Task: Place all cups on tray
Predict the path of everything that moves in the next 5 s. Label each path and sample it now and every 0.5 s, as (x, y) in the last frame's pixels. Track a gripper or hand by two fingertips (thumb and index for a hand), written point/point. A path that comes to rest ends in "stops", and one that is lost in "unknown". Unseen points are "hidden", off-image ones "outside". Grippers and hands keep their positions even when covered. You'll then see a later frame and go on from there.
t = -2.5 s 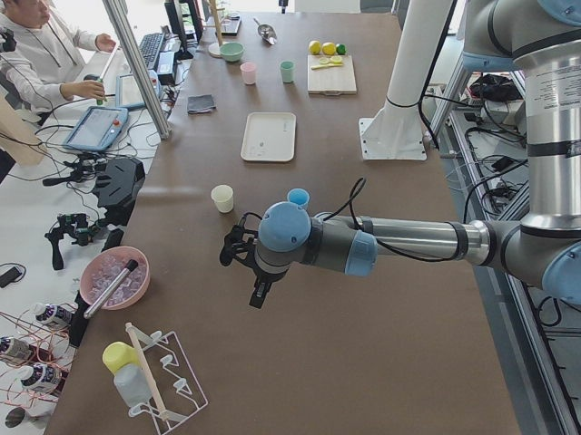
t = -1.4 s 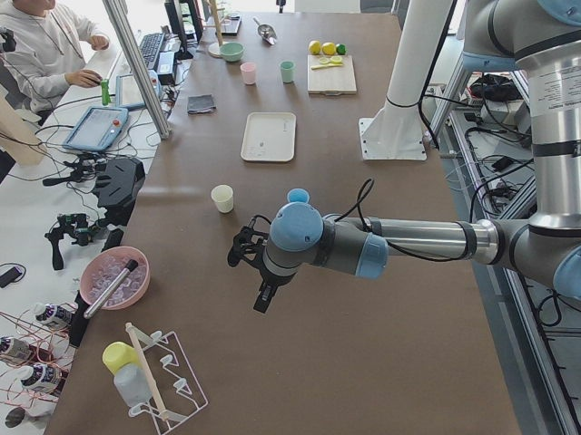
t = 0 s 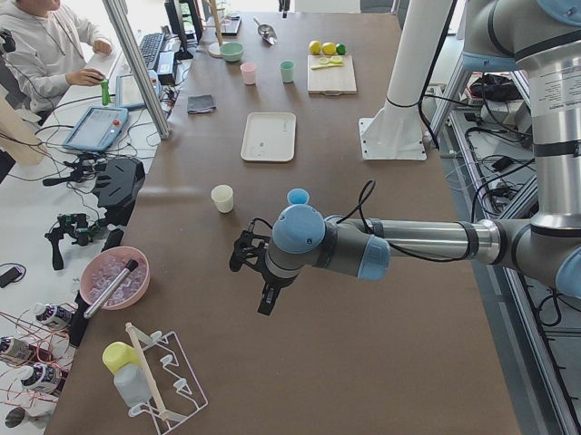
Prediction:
green cup: (287, 72) (287, 72) (287, 72) (287, 72) (287, 72) (284, 84) (281, 95) (279, 107) hidden hidden hidden
blue cup: (298, 202) hidden hidden hidden (298, 202) (298, 202) (298, 202) (298, 202) (287, 171) (278, 143) (273, 130)
hand on the right: (102, 47)/(107, 53) (103, 48)/(108, 53) (103, 48)/(108, 54) (103, 49)/(108, 54) (103, 49)/(109, 54) (117, 44)/(124, 47) (130, 39)/(138, 39) (143, 35)/(153, 32) (142, 35)/(152, 33) stops
robot's left gripper: (264, 305)/(276, 273) (264, 292)/(274, 261) (266, 258)/(273, 231) (266, 239)/(272, 214) (269, 236)/(274, 212) (281, 223)/(283, 202) (293, 211)/(296, 195) (291, 209)/(293, 198) (287, 186)/(287, 185) (276, 146)/(276, 145) (271, 135)/(271, 135)
robot's right gripper: (284, 18)/(281, 12) (285, 40)/(283, 33) (284, 57)/(283, 50) (284, 65)/(283, 59) (285, 66)/(284, 62) (283, 65)/(283, 65) (277, 80)/(277, 80) (279, 99)/(279, 99) (284, 106)/(284, 105) (280, 103)/(280, 103) (277, 104)/(278, 101)

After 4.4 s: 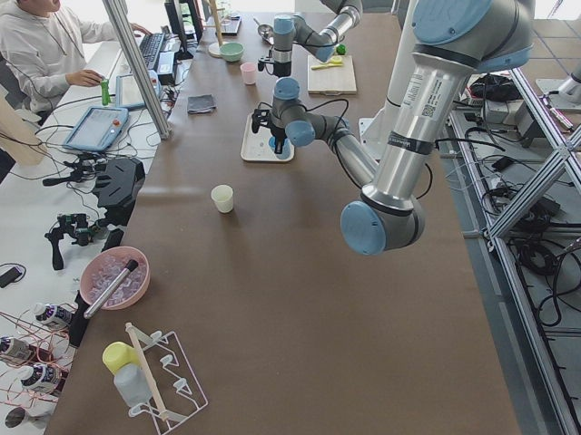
blue cup: (280, 148) (273, 132) (275, 134) (278, 139) (278, 139) hidden hidden hidden (278, 139) hidden hidden
pink cup: (249, 73) (249, 73) (249, 73) (249, 73) (249, 73) (249, 73) (249, 74) (246, 83) (247, 93) (253, 104) (258, 115)
cream cup: (222, 198) (222, 198) (222, 198) (222, 198) (222, 198) (222, 198) (222, 198) (222, 198) (224, 191) (229, 174) (234, 156)
robot's left gripper: (278, 154)/(278, 154) (271, 136)/(271, 135) (272, 136)/(272, 136) (270, 142)/(271, 135) (251, 147)/(254, 130) (234, 160)/(239, 142) (219, 184)/(225, 167) (204, 210)/(211, 191) (212, 212)/(218, 195) (220, 205)/(223, 198) (230, 166)/(230, 166)
robot's right gripper: (281, 104)/(281, 104) (278, 104)/(278, 102) (270, 91)/(273, 84) (259, 62)/(261, 54) (251, 59)/(253, 50) (249, 67)/(252, 57) (252, 70)/(254, 65) (248, 76)/(248, 76) (250, 90)/(250, 90) (256, 102)/(257, 101) (261, 108)/(262, 106)

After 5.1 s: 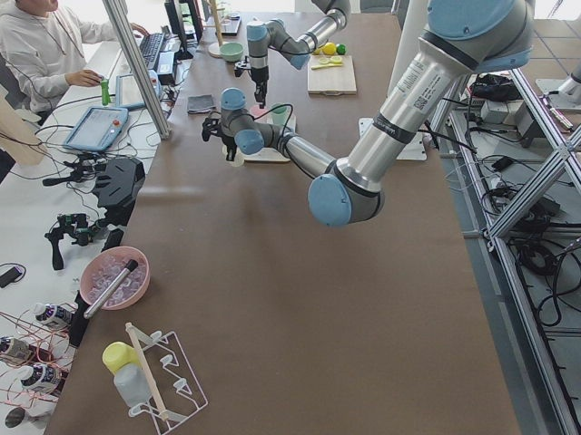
cream cup: (234, 154) (254, 141) (261, 136) stops
robot's left gripper: (232, 162)/(232, 161) (251, 139)/(251, 138) (258, 143)/(259, 135) (239, 160)/(244, 141) (240, 215)/(250, 193) (261, 253)/(269, 228) (269, 271)/(274, 243) (273, 281)/(278, 253) stops
robot's right gripper: (261, 108)/(263, 106) (256, 97)/(261, 89) (254, 81)/(259, 74) (250, 65)/(255, 59) (262, 44)/(264, 38) (276, 30)/(275, 23) (282, 25)/(280, 17) (286, 22)/(285, 13) stops

